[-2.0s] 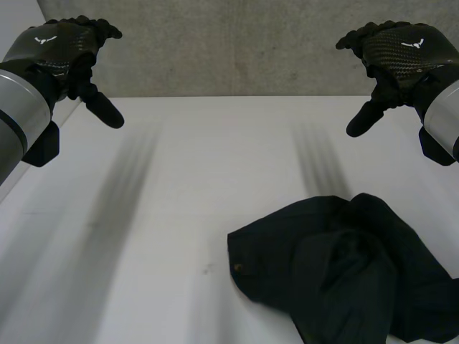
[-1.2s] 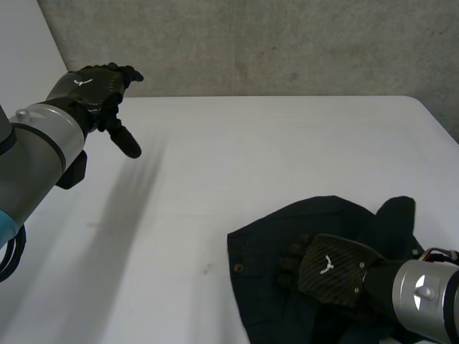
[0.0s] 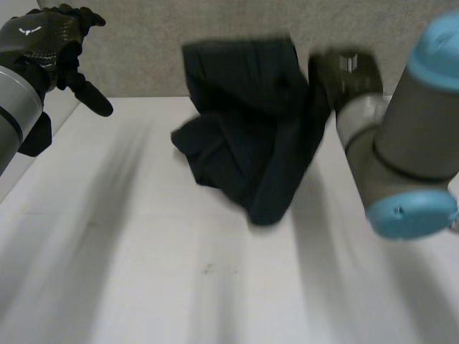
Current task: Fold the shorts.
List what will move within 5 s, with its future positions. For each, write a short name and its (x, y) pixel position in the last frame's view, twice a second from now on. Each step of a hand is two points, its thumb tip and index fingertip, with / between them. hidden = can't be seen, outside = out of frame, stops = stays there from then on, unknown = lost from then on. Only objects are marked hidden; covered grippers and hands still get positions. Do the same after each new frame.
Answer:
dark green shorts: (255, 125) (261, 145) (267, 165) (272, 177) (273, 179) (274, 180) (274, 181) (275, 181) (277, 178) (282, 173) (297, 159)
left robot hand: (109, 113)/(105, 23) (127, 149)/(127, 68) (145, 186)/(148, 113) (164, 212)/(169, 143) (185, 222)/(189, 151) (189, 233)/(196, 164) (196, 241)/(204, 174) (211, 245)/(219, 179) (230, 244)/(239, 184) (256, 234)/(267, 189) (248, 206)/(257, 173)
right robot hand: (321, 100)/(312, 79) (295, 135)/(285, 111) (270, 169)/(258, 142) (255, 184)/(244, 154) (257, 168)/(247, 136) (269, 172)/(258, 144) (283, 176)/(269, 152) (293, 170)/(276, 147) (308, 160)/(291, 140) (329, 143)/(316, 127) (363, 126)/(354, 107)

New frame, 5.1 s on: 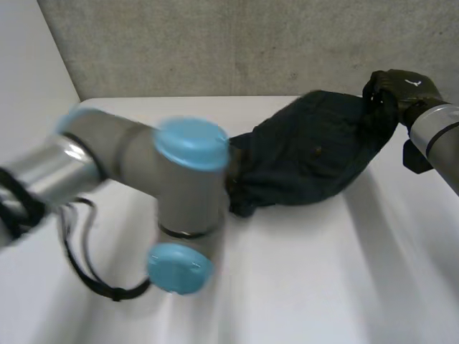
dark green shorts: (303, 153) (262, 196) (260, 206) (258, 210) (255, 213) (237, 179) (219, 152) (238, 183) (240, 193) stops
left robot hand: (237, 195)/(244, 163) (180, 195)/(196, 152) (173, 215)/(188, 166) (176, 238)/(187, 198) (179, 262)/(187, 230) (151, 162)/(158, 139) outside (136, 80)/(141, 63) (143, 106)/(143, 37) (155, 266)/(170, 213) (157, 269)/(170, 225)
right robot hand: (374, 122)/(366, 102) (374, 186)/(361, 145) (371, 210)/(355, 161) (360, 218)/(346, 182) (349, 225)/(337, 204) (364, 151)/(353, 130) outside (331, 87)/(319, 68) (323, 148)/(306, 93) (331, 243)/(311, 202) (332, 228)/(318, 200)

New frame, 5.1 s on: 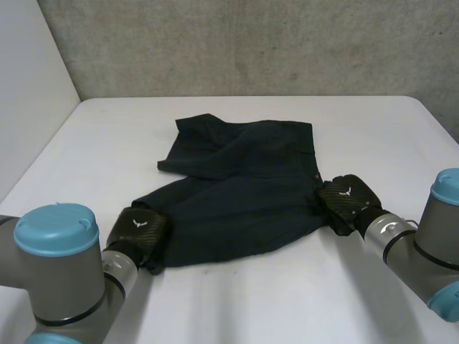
dark green shorts: (240, 193) (238, 198) (239, 220) (239, 256) (235, 254) (233, 249) (233, 243) (234, 237) (248, 198) (251, 187) (247, 185)
left robot hand: (158, 269)/(170, 228) (138, 266)/(153, 232) (124, 282)/(142, 250) (139, 249)/(157, 207) (156, 182)/(168, 151) (167, 162)/(175, 139) (155, 208)/(170, 164) (139, 299)/(158, 252) (164, 183)/(173, 160) (186, 153)/(195, 117) (178, 189)/(187, 137)
right robot hand: (333, 225)/(320, 199) (341, 228)/(327, 205) (351, 247)/(336, 224) (353, 273)/(338, 252) (349, 269)/(333, 249) (347, 263)/(332, 243) (343, 247)/(329, 224) (339, 232)/(326, 208) (343, 174)/(331, 150) (337, 155)/(326, 105) (333, 202)/(319, 165)

